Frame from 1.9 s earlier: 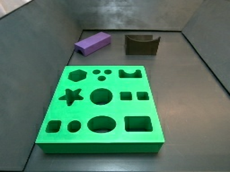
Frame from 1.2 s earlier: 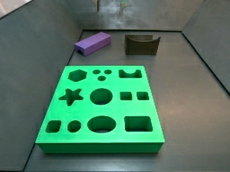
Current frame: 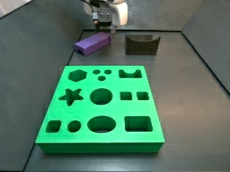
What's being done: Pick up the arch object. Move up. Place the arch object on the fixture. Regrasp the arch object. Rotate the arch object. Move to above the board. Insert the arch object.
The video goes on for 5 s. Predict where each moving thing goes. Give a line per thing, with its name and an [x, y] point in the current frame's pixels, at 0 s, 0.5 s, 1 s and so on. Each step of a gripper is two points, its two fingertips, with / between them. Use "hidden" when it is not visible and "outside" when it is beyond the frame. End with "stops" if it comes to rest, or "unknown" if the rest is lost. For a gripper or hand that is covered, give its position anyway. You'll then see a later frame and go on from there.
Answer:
purple arch block: [93, 44] [93, 44] [93, 44] [93, 43] [93, 36] [93, 28] [92, 15] [99, 8] [113, 7] [128, 6] [147, 6]
gripper: [112, 39]/[99, 33] [108, 43]/[103, 40] [109, 42]/[103, 40] [110, 43]/[104, 40] [111, 38]/[104, 35] [111, 28]/[104, 26] [111, 15]/[104, 13] outside [123, 3]/[113, 2] [138, 5]/[127, 5] [151, 6]/[139, 8]

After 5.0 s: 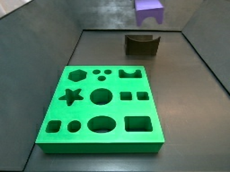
purple arch block: [147, 6] [150, 0] [145, 0] [145, 11] [145, 22] [145, 30] [144, 34] stops
gripper: [151, 6]/[139, 8] [151, 3]/[140, 4] [149, 2]/[139, 2] [148, 14]/[137, 14] [146, 33]/[136, 33] [146, 45]/[137, 44] [152, 43]/[132, 43] [155, 28]/[134, 28] [160, 16]/[137, 15] outside outside

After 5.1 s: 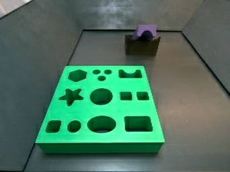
purple arch block: [144, 35] [144, 35] [144, 35] [144, 35] [144, 35] [144, 35] [144, 35] [141, 31] [134, 16] [123, 2] [110, 0]
gripper: outside outside outside outside outside [163, 4]/[137, 3] [159, 24]/[135, 24] [151, 35]/[140, 35] [142, 15]/[131, 15] outside outside

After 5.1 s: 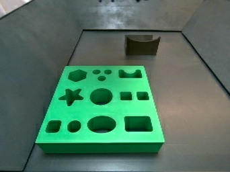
purple arch block: [107, 0] [105, 0] [108, 1] [104, 4] [102, 5] [101, 4] [100, 4] [100, 4] [101, 4] [101, 4] [101, 8]

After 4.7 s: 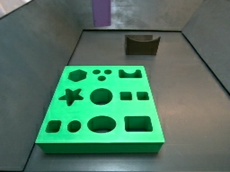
purple arch block: [101, 4] [101, 11] [100, 19] [101, 26] [102, 32] stops
gripper: outside outside [96, 9]/[107, 9] [97, 23]/[108, 23] [97, 23]/[108, 23] [93, 23]/[112, 23] [90, 9]/[115, 9] [89, 1]/[114, 0] [89, 2]/outside [92, 3]/outside [95, 4]/outside

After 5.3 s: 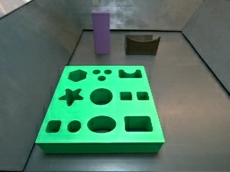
purple arch block: [101, 32] [101, 32] [101, 32] [101, 32] [101, 32] [101, 32] [101, 32] [102, 31] [104, 19] [106, 4] [106, 0]
gripper: [98, 4]/outside [103, 4]/outside [107, 3]/outside [111, 3]/outside [113, 2]/outside [114, 1]/[89, 1] [113, 15]/[89, 14] [107, 24]/[97, 24] [110, 10]/[99, 9] outside outside

